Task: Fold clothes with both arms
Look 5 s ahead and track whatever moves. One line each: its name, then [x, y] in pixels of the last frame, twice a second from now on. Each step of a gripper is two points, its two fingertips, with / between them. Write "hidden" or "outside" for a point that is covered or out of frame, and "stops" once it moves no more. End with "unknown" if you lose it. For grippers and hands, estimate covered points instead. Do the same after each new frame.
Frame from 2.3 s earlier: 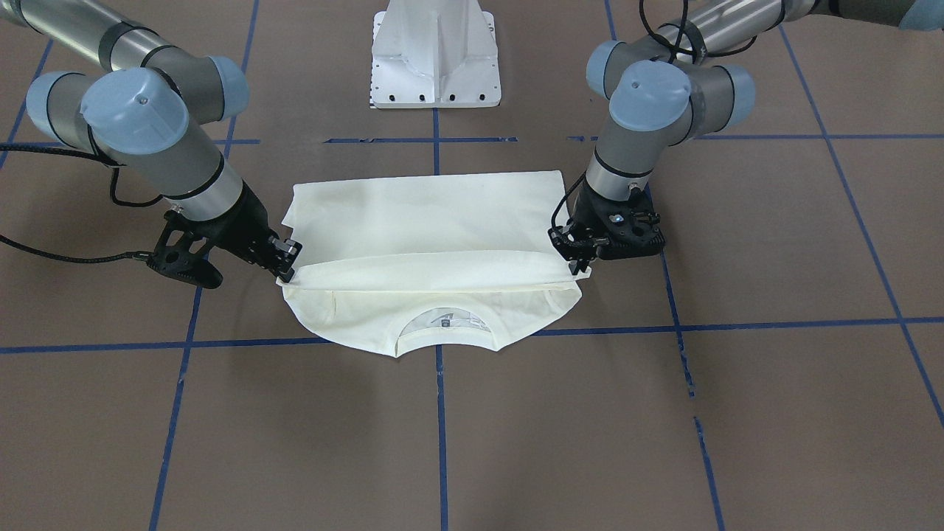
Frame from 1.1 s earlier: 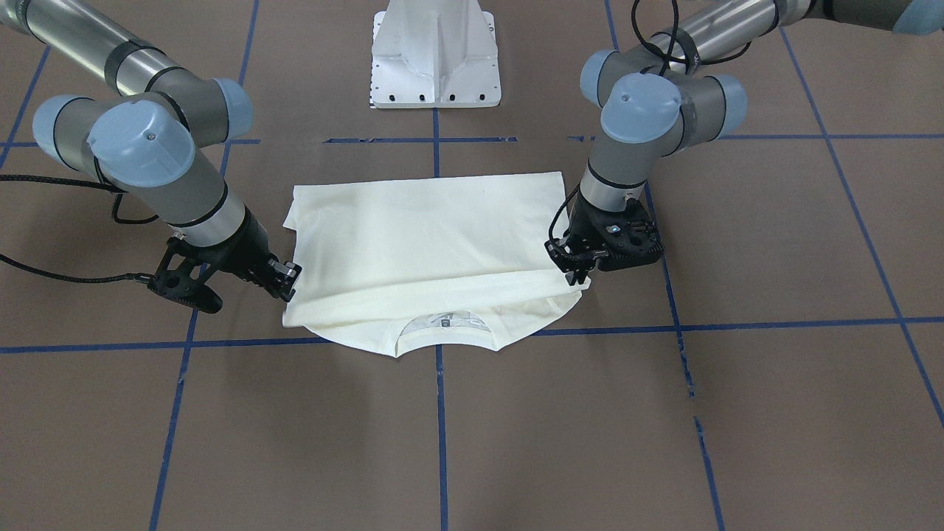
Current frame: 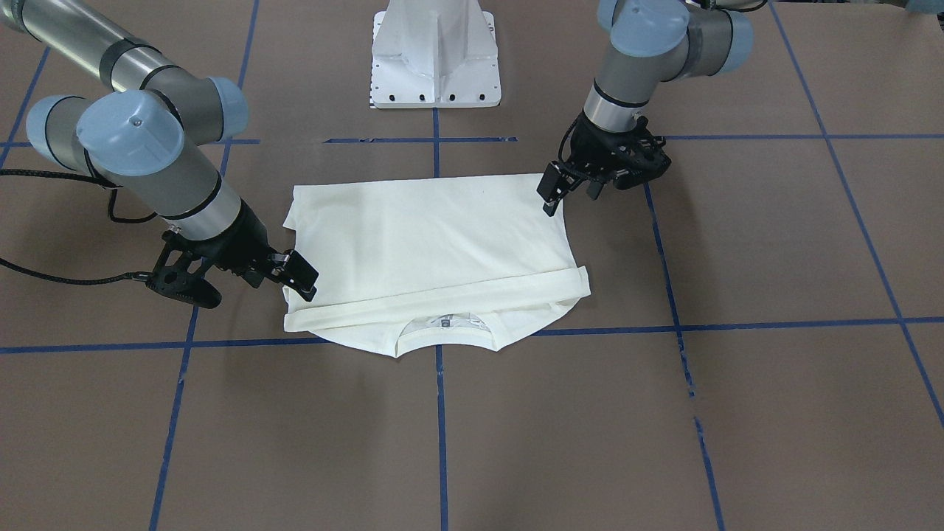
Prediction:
robot's left gripper: [590, 201]/[549, 216] [566, 165]/[537, 187] [571, 167]/[548, 186] [563, 166]/[545, 181] [554, 175]/[554, 175] [561, 183]/[560, 183] [570, 185]/[562, 191] [578, 170]/[548, 192] [571, 164]/[540, 185] [569, 155]/[538, 175] [571, 146]/[539, 165]
robot's right gripper: [310, 296]/[262, 284] [311, 295]/[263, 283] [311, 295]/[263, 283] [310, 295]/[261, 283] [305, 299]/[257, 286] [301, 301]/[252, 288] [300, 301]/[251, 288] [299, 301]/[251, 288] [293, 280]/[246, 268] [312, 230]/[268, 220] [334, 206]/[291, 196]

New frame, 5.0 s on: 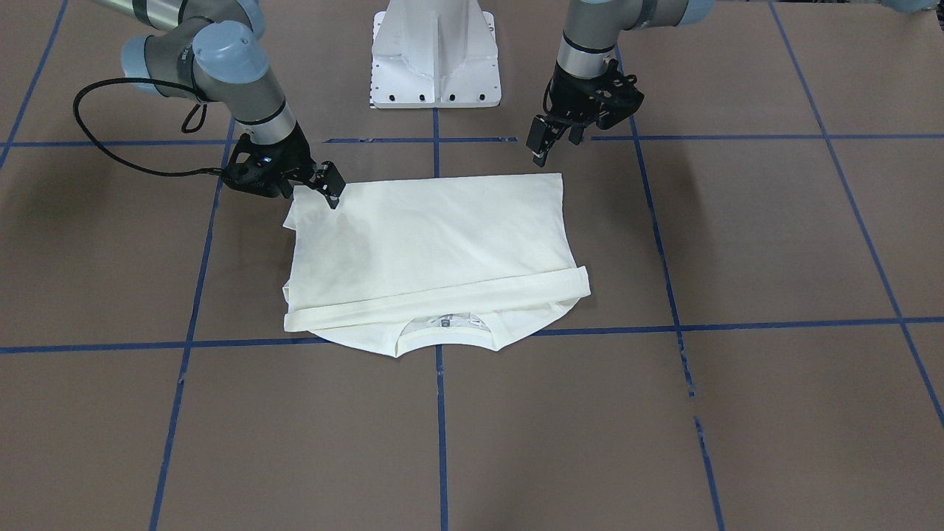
white T-shirt: [432, 258] [432, 258] [429, 256] [414, 240] [397, 220] [380, 201] [376, 196] [376, 196] [376, 196] [376, 196] [384, 213]
robot's left gripper: [571, 146]/[539, 166] [570, 145]/[537, 164] [570, 145]/[537, 165] [570, 145]/[537, 165] [568, 144]/[535, 163] [554, 134]/[521, 152] [534, 131]/[501, 150] [536, 152]/[503, 171] [535, 169]/[504, 187] [527, 175]/[506, 187] [518, 181]/[515, 183]
robot's right gripper: [334, 206]/[292, 197] [325, 206]/[285, 196] [314, 204]/[299, 200] [295, 168]/[290, 167] [304, 95]/[299, 94] [316, 95]/[287, 88] [318, 121]/[279, 112] [319, 128]/[281, 120] stops

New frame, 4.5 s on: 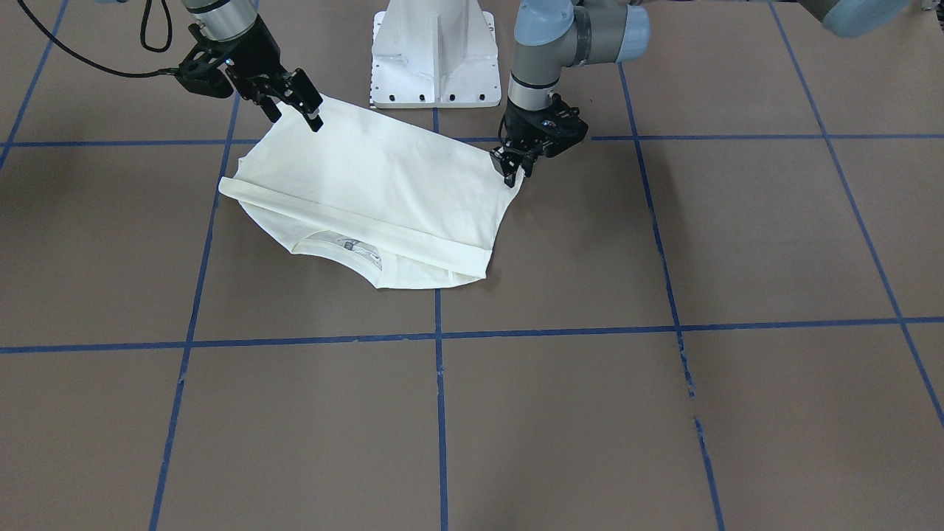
white T-shirt: [376, 196] [384, 214] [393, 232] [401, 250] [416, 284] [428, 307] stops
robot's left gripper: [526, 176]/[507, 187] [517, 181]/[515, 182] [528, 214]/[527, 215] [527, 304]/[525, 305] [521, 394]/[518, 395] [511, 420]/[507, 422] [550, 389]/[504, 402] [578, 274]/[524, 276] [568, 187]/[513, 179] [567, 180]/[512, 171] [565, 178]/[510, 169]
robot's right gripper: [318, 130]/[280, 121] [318, 129]/[280, 121] [317, 130]/[279, 122] [311, 135]/[273, 126] [307, 140]/[270, 130] [306, 145]/[269, 135] [331, 171]/[292, 161] [367, 195]/[319, 185] [386, 205]/[336, 201] [380, 191]/[332, 189] [374, 188]/[326, 185]

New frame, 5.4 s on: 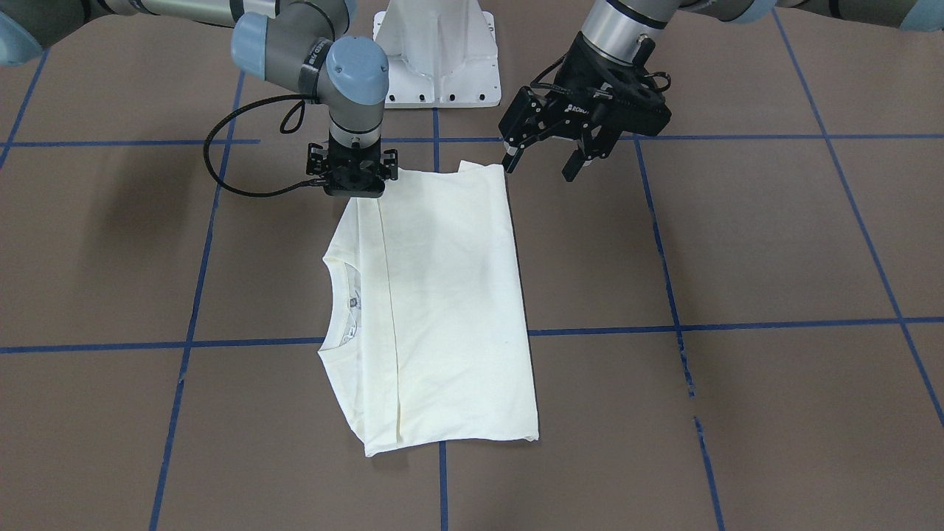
robot's left gripper: [564, 179]/[509, 171] [563, 178]/[508, 169] [560, 176]/[505, 167] [553, 173]/[499, 164] [547, 170]/[493, 161] [546, 170]/[492, 161] [553, 172]/[502, 167] [523, 151]/[482, 160] [516, 169]/[480, 184] stops
robot's right gripper: [376, 186]/[328, 184] [375, 184]/[327, 181] [366, 186]/[318, 182] [343, 194]/[294, 189] [330, 195]/[280, 190] [342, 202]/[287, 200] [354, 212]/[296, 214] [366, 169]/[307, 173] [372, 164]/[315, 169] stops

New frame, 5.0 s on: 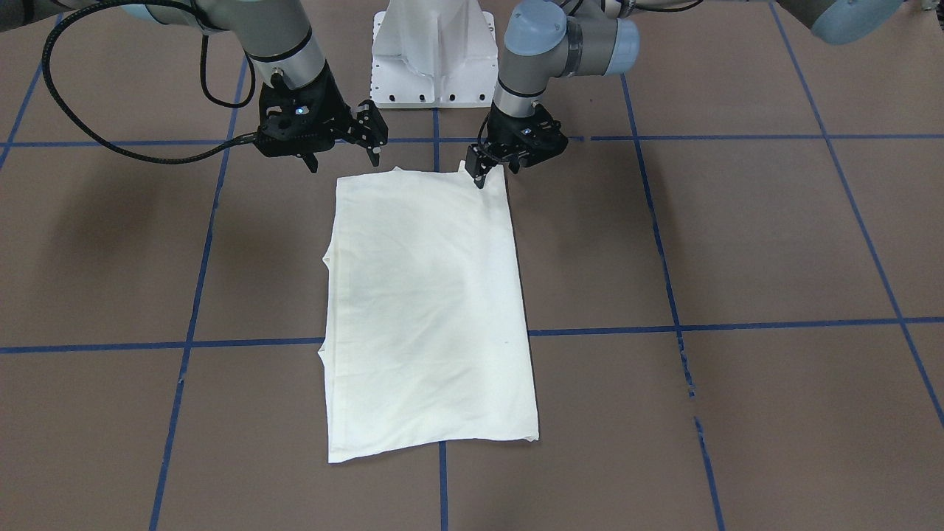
robot's left gripper: [511, 173]/[478, 187] [503, 173]/[477, 183] [492, 179]/[488, 180] [486, 169]/[484, 170] stops
robot's right gripper: [375, 163]/[319, 169] [375, 163]/[319, 169] [374, 163]/[318, 169] [388, 156]/[335, 155] [404, 155]/[361, 143] [398, 180]/[358, 165] [389, 193]/[350, 176] [385, 197]/[347, 179] [385, 198]/[348, 180] [384, 196]/[357, 183] [376, 193]/[373, 191]

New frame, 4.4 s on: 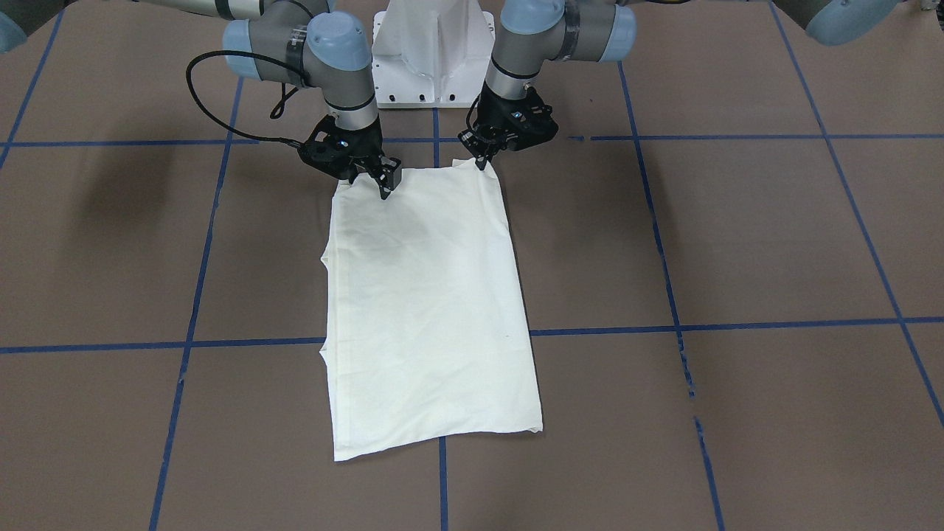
white T-shirt: [428, 310] [428, 306] [428, 303] [427, 284] [426, 251] [426, 238] [428, 266] [429, 285] [428, 289] stops
robot's left gripper: [481, 168]/[480, 169] [482, 169]/[480, 169] [481, 167]/[479, 168] [474, 128]/[472, 128] [464, 83]/[462, 83] [473, 118]/[471, 119] [484, 215]/[483, 215] [492, 289]/[489, 290] [520, 308]/[488, 322] [525, 301]/[485, 313] [503, 281]/[464, 283]
robot's right gripper: [385, 196]/[355, 182] [378, 194]/[369, 190] [380, 187]/[379, 187] [378, 142]/[377, 141] [381, 112]/[380, 111] [368, 160]/[367, 160] [372, 234]/[371, 233] [380, 314]/[377, 312] [375, 343]/[346, 326] [330, 369]/[284, 343] [267, 384]/[216, 359]

